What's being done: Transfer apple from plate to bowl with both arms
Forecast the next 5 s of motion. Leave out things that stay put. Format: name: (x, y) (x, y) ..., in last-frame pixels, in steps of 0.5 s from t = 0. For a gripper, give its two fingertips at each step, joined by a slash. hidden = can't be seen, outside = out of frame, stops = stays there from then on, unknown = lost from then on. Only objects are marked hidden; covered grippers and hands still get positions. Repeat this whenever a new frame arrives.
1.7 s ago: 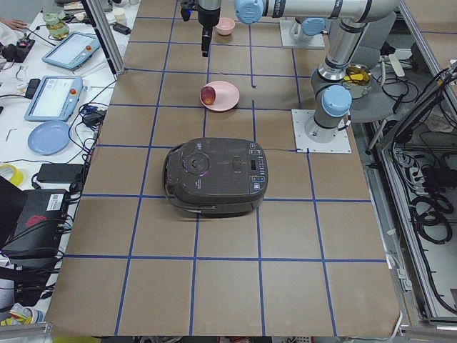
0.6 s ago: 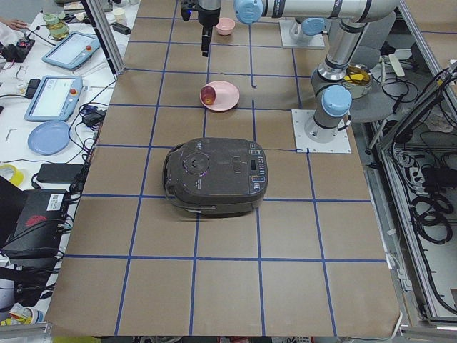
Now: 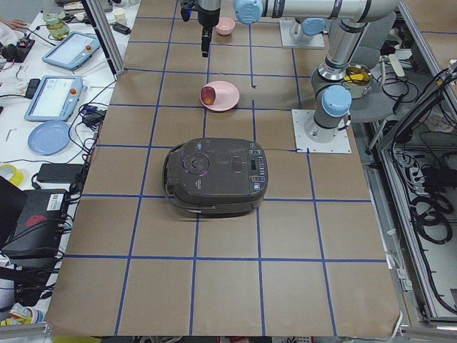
red apple: (208, 95) (208, 95) (208, 95) (208, 95) (208, 95) (208, 95) (208, 95) (208, 95) (208, 95) (207, 92) (209, 83)
small pink bowl: (225, 26) (225, 26) (225, 26) (225, 26) hidden hidden (225, 26) (225, 26) (225, 26) (220, 30) (218, 38)
robot's left gripper: (205, 58)/(208, 43) (205, 58)/(207, 43) (205, 58)/(207, 44) (206, 60)/(208, 45) (203, 74)/(203, 60) (209, 92)/(209, 78) (211, 97)/(211, 84) (210, 100)/(210, 87) (209, 102)/(210, 90) (207, 102)/(208, 92) (207, 91)/(208, 82)
robot's right gripper: outside outside outside outside outside outside (221, 10)/(221, 2) (226, 23)/(226, 16) (227, 24)/(227, 22) (221, 24)/(221, 23) (220, 37)/(220, 37)

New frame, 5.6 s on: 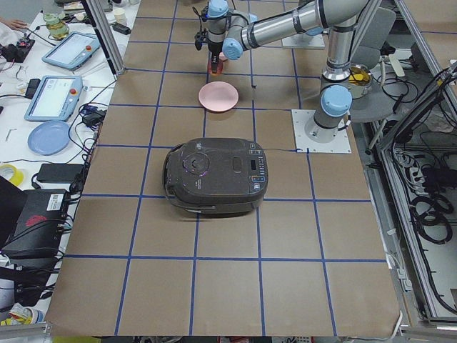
red apple: (215, 66) (217, 57) (217, 49) (218, 45) (219, 46) (220, 47) stops
robot's left gripper: (215, 75)/(216, 65) (217, 67)/(217, 57) (219, 57)/(216, 46) (220, 49)/(215, 39) (222, 51)/(217, 41) (223, 56)/(219, 45) (218, 53)/(215, 40) (216, 61)/(215, 47) (206, 61)/(207, 47) (201, 58)/(203, 44) (202, 57)/(204, 43)
robot's right gripper: (223, 46)/(223, 46) (216, 37)/(218, 30) (214, 12)/(216, 3) outside stops

